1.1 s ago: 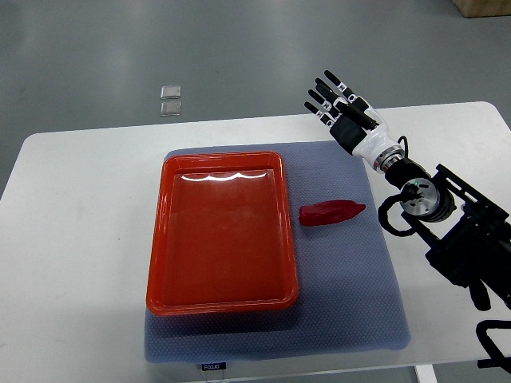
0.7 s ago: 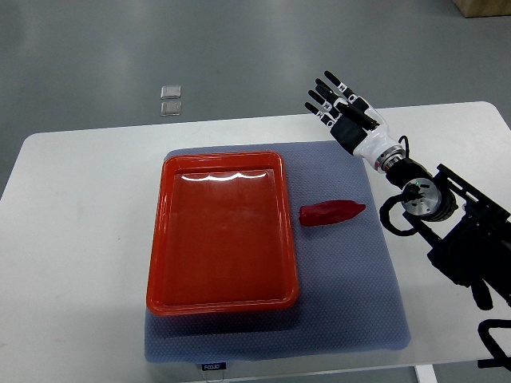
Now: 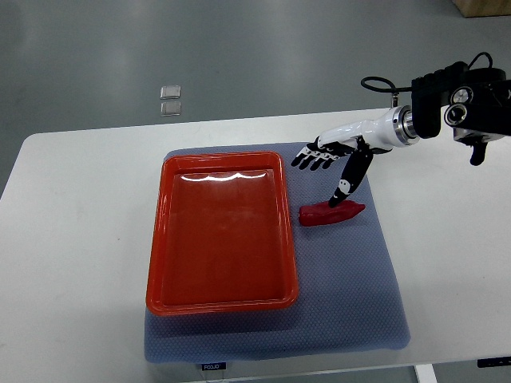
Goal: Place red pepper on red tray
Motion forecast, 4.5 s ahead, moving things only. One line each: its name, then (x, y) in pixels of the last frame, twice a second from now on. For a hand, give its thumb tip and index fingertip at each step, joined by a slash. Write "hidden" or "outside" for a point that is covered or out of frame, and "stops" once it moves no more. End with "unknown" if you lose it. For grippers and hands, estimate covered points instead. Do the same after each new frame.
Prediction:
red pepper: (330, 212) (330, 212) (330, 212) (336, 209) (303, 204) (241, 200) (225, 204) (228, 214) stops
black and white robot hand: (331, 205)/(292, 164) (331, 227)/(298, 185) (338, 234)/(309, 197) (341, 222)/(321, 200) (309, 211)/(291, 195) (248, 206)/(230, 190) (233, 210)/(215, 194) (235, 223)/(216, 205) (222, 222)/(197, 189) (233, 134)/(230, 101)

